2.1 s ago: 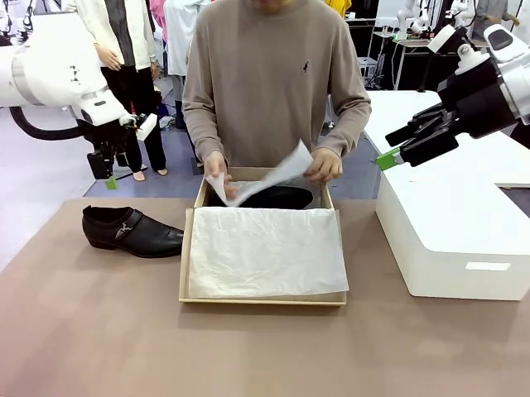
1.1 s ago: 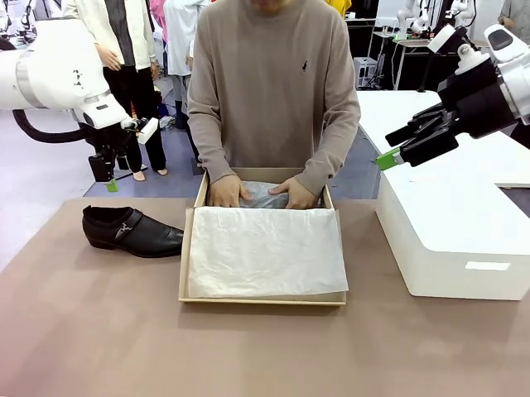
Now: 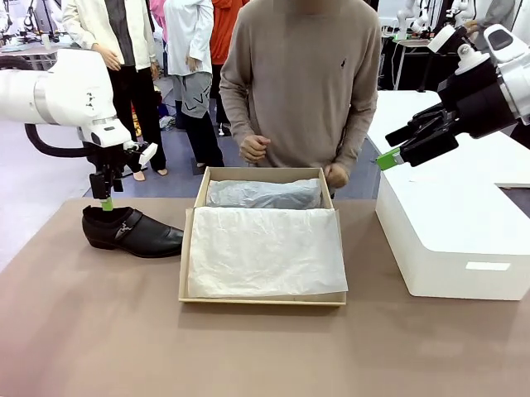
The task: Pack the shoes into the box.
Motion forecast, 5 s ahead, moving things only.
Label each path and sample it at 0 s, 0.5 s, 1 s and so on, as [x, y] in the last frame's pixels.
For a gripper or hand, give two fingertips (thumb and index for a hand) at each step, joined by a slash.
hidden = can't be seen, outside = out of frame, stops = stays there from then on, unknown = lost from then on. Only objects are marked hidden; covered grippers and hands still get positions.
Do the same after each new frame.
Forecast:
black leather shoe with buckle: [132, 233] [132, 233] [132, 233] [132, 233] [132, 233] [132, 233] [132, 233] [132, 232] [130, 223] [123, 194] [123, 175]
hand on the right: [325, 172]/[328, 182] [332, 187]/[336, 193] [334, 195]/[338, 198] outside outside outside outside outside outside outside outside
robot's left gripper: [107, 209]/[119, 192] [108, 212]/[119, 195] [107, 215]/[118, 197] [106, 220]/[117, 202] [109, 225]/[119, 208] [110, 231]/[120, 214] [113, 231]/[119, 222] [115, 226]/[115, 225] [113, 222]/[113, 221] [97, 191]/[98, 190] [93, 175]/[93, 175]

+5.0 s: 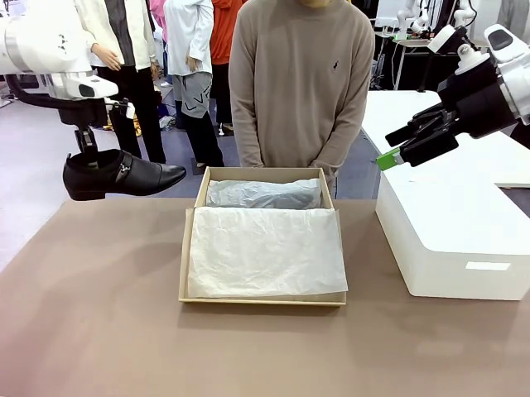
black leather shoe with buckle: [123, 175] [123, 175] [130, 168] [128, 159] [150, 150] [152, 150] [166, 151] [187, 148] [200, 150] [203, 150] [229, 153]
robot's left gripper: [93, 175]/[93, 175] [94, 176]/[94, 175] [100, 172]/[99, 172] [105, 158]/[103, 157] [133, 146]/[132, 146] [135, 149]/[133, 149] [150, 149]/[148, 149] [184, 149]/[183, 149] [199, 152]/[198, 152] [206, 153]/[205, 153] [249, 161]/[248, 161]

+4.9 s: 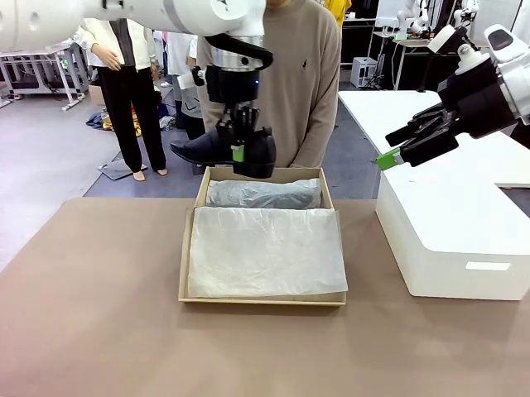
black leather shoe with buckle: [226, 152] [240, 158] [253, 164] [264, 170] [270, 177] [272, 181] [270, 183] [270, 186] [271, 190] [272, 199] [270, 217]
white tissue paper sheet: [267, 252] [267, 252] [267, 252] [267, 252] [267, 252] [267, 252] [267, 252] [267, 252] [267, 252] [266, 249] [264, 238]
robot's left gripper: [241, 157]/[240, 158] [278, 172]/[278, 172] [286, 174]/[286, 175] [287, 175]/[286, 176] [295, 185]/[295, 186] [299, 184]/[299, 185] [297, 187]/[297, 188] [299, 192]/[299, 193] [301, 197]/[301, 198] [302, 201]/[302, 203] [300, 184]/[301, 196]

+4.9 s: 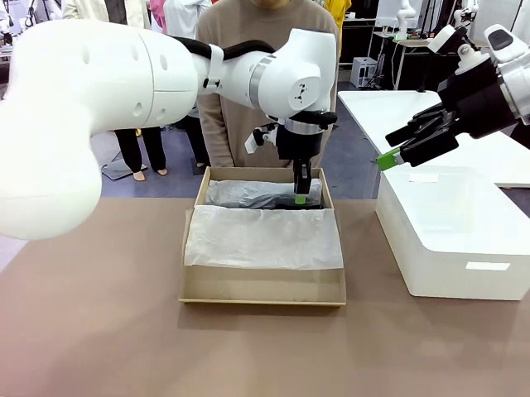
black leather shoe with buckle: [270, 217] [270, 217] [270, 217] [270, 217] [270, 217] [270, 217] [270, 217] [270, 217] [270, 215] [269, 208] [267, 204]
hand on the right: outside outside outside outside outside outside outside outside [288, 199]/[286, 207] [283, 196]/[282, 202] [277, 207]/[288, 214]
robot's left gripper: [301, 190]/[301, 200] [292, 162]/[294, 179] [296, 160]/[298, 180] [297, 160]/[298, 179] [290, 143]/[268, 159] [245, 141]/[206, 148] [238, 143]/[200, 149] [242, 144]/[203, 148] [205, 139]/[178, 134] [159, 151]/[156, 142] [156, 153]/[156, 144]

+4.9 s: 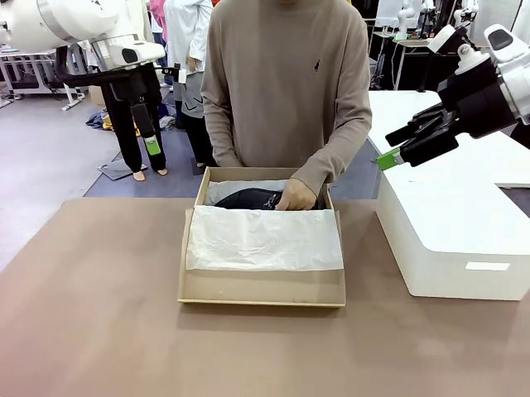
white tissue paper sheet: [264, 240] [264, 240] [265, 227] [266, 187] [265, 186] [264, 195] stops
hand on the left: outside [257, 227]/[258, 248] [263, 223]/[259, 239] [265, 160]/[256, 174] [259, 155]/[247, 168] [249, 166]/[237, 176] [274, 130]/[265, 141] [294, 101]/[287, 114] outside outside outside
hand on the right: [277, 208]/[288, 214] [278, 206]/[287, 213] [296, 185]/[301, 195] [293, 160]/[294, 171] [292, 167]/[293, 176] [292, 181]/[294, 189] [308, 166]/[311, 175] [320, 153]/[323, 162] outside outside outside
robot's left gripper: [155, 153]/[155, 144] [157, 153]/[156, 145] [148, 155]/[150, 150] [154, 155]/[154, 155] [151, 157]/[151, 157] [153, 158]/[153, 158] [153, 179]/[153, 179] [149, 196]/[149, 196] [149, 196]/[149, 196] [151, 202]/[151, 202] [160, 222]/[160, 222]

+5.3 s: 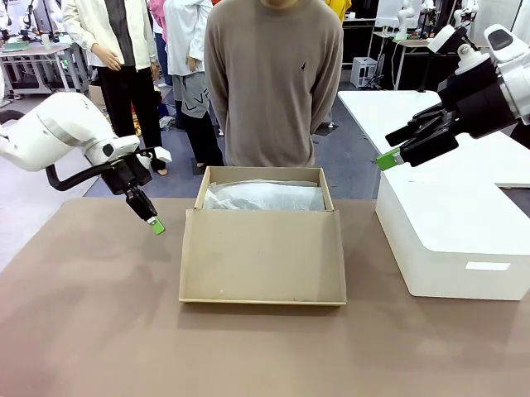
cardboard shoebox lid: [263, 257] [263, 257] [263, 257] [263, 257] [263, 257] [263, 257] [263, 255] [263, 243] [264, 218] [264, 195] [265, 175]
robot's left gripper: [162, 232]/[162, 232] [167, 239]/[167, 239] [177, 245]/[177, 245] [183, 253]/[183, 253] [187, 257]/[187, 257] [192, 258]/[192, 258] [193, 260]/[193, 260] [192, 250]/[192, 250] [193, 231]/[193, 231] [193, 210]/[193, 210] [198, 186]/[198, 186]

